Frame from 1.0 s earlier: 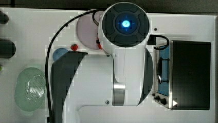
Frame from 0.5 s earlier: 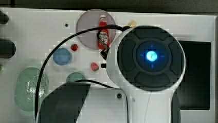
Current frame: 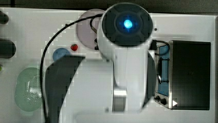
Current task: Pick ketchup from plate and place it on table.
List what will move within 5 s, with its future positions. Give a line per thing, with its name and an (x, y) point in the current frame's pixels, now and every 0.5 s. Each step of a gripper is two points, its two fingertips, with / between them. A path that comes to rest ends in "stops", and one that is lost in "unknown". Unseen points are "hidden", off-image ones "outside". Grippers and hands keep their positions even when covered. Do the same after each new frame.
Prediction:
red ketchup bottle: hidden hidden hidden hidden (104, 33) (105, 30) (106, 27) (107, 19) hidden (119, 46) (122, 63)
gripper: (122, 63)/(104, 48) (116, 52)/(100, 43) (114, 39)/(98, 35) (112, 37)/(98, 35) (110, 42)/(97, 41) (108, 41)/(98, 40) (109, 36)/(100, 35) (110, 32)/(99, 30) (114, 34)/(100, 30) (123, 61)/(110, 56) (125, 72)/(114, 68)

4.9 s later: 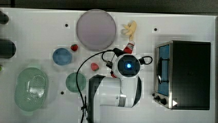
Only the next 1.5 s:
red ketchup bottle: (123, 61) (118, 66) stops
gripper: (125, 72)/(114, 67) (123, 75)/(110, 70) (124, 72)/(110, 65) (129, 62)/(113, 50)

